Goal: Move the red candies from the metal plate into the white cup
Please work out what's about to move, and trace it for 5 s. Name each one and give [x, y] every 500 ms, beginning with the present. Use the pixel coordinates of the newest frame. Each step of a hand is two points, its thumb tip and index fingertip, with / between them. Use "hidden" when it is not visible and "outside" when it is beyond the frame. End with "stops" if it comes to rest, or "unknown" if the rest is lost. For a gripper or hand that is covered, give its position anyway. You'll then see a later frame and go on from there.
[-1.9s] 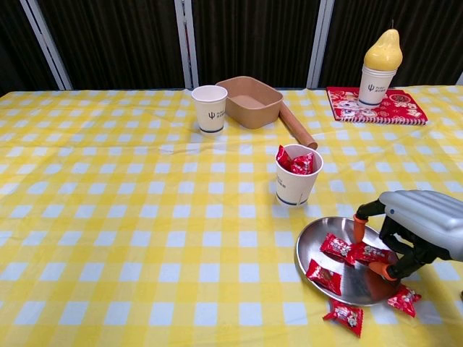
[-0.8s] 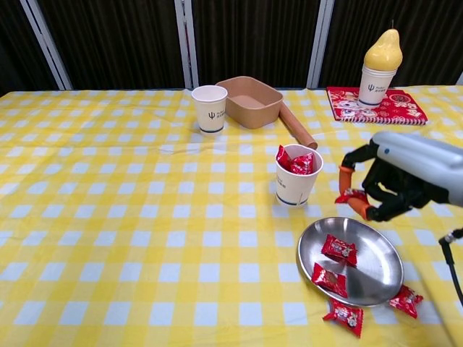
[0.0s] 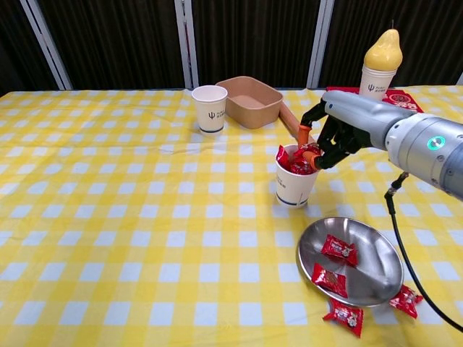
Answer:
red wrapped candy: [307, 152] [303, 161] stops
red wrapped candy: [330, 280] [330, 280] [330, 280] [330, 280] [330, 280] [330, 280] [327, 279] [328, 268] [329, 204] [314, 152] [309, 155]
robot hand with orange fingertips: [305, 155]/[302, 147] [304, 160]/[292, 138] [334, 192]/[316, 168] [338, 263]/[317, 232] [337, 287]/[315, 255] [339, 292]/[322, 268] [337, 287]/[323, 272] [337, 272]/[323, 263] [339, 206]/[325, 199] [323, 154]/[311, 147] [317, 155]/[307, 149]

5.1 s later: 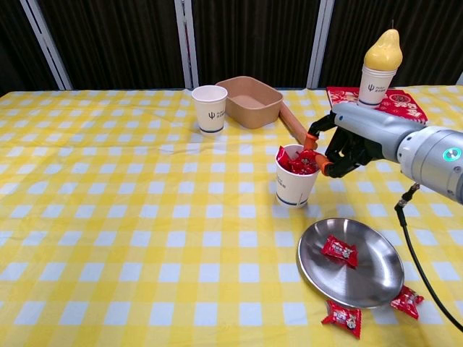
red wrapped candy: [407, 301] [407, 301] [407, 301] [407, 301] [407, 301] [407, 301] [407, 301] [407, 301] [407, 302] [405, 307] [406, 311]
robot hand with orange fingertips: [317, 158]/[307, 152] [314, 163]/[300, 135] [337, 164]/[318, 131] [367, 170]/[347, 134] outside [462, 275]/[461, 231] [459, 305]/[427, 260] [443, 317]/[416, 278] [440, 318]/[416, 283] [427, 324]/[409, 293] [422, 327]/[404, 297]

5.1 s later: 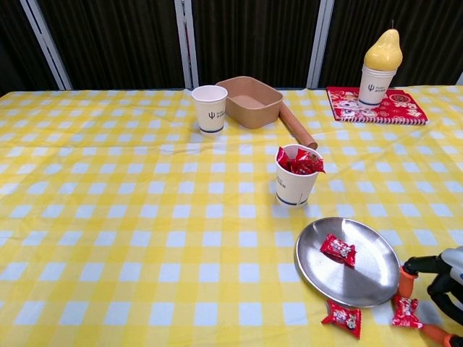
red wrapped candy: [406, 312] [405, 318] [405, 321] [402, 305] [391, 240] [351, 167] [316, 140] [305, 146] [306, 154] stops
robot hand with orange fingertips: [422, 327]/[404, 298] [420, 322]/[413, 306] [420, 315]/[418, 310] [417, 299]/[415, 294] [407, 236]/[405, 231] [366, 164]/[366, 159] [329, 137]/[329, 132] [318, 143]/[317, 138] [320, 150]/[317, 147] [324, 145]/[316, 144] [338, 148]/[326, 142]

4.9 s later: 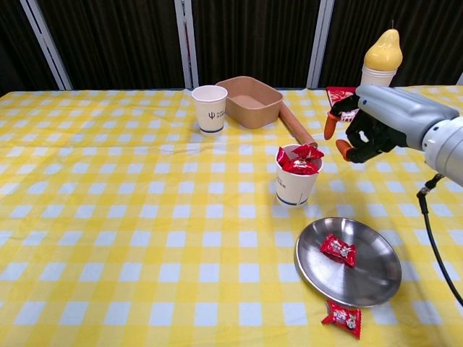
red wrapped candy: [343, 319] [343, 319] [343, 319] [343, 319] [343, 319] [342, 319] [341, 320] [340, 320] [346, 319] [353, 319] [365, 286]
robot hand with orange fingertips: [338, 142]/[327, 139] [339, 171]/[324, 153] [382, 280]/[336, 229] [386, 322]/[335, 275] [383, 327]/[339, 287] [380, 341]/[338, 302] [372, 346]/[335, 311] [361, 346]/[327, 314] [359, 340]/[333, 312] [354, 327]/[342, 320] [365, 293]/[354, 286]

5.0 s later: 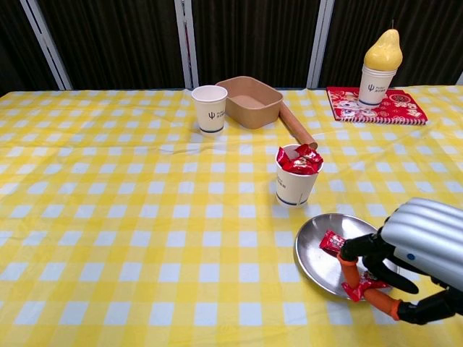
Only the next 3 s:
red wrapped candy: [365, 286] [361, 199] [330, 147] [310, 149] [310, 152] stops
robot hand with orange fingertips: [365, 293]/[354, 286] [359, 205]/[350, 199] [325, 150]/[319, 144] [307, 150]/[302, 145] [309, 155]/[298, 142] [331, 136]/[312, 97] [362, 105]/[342, 57]

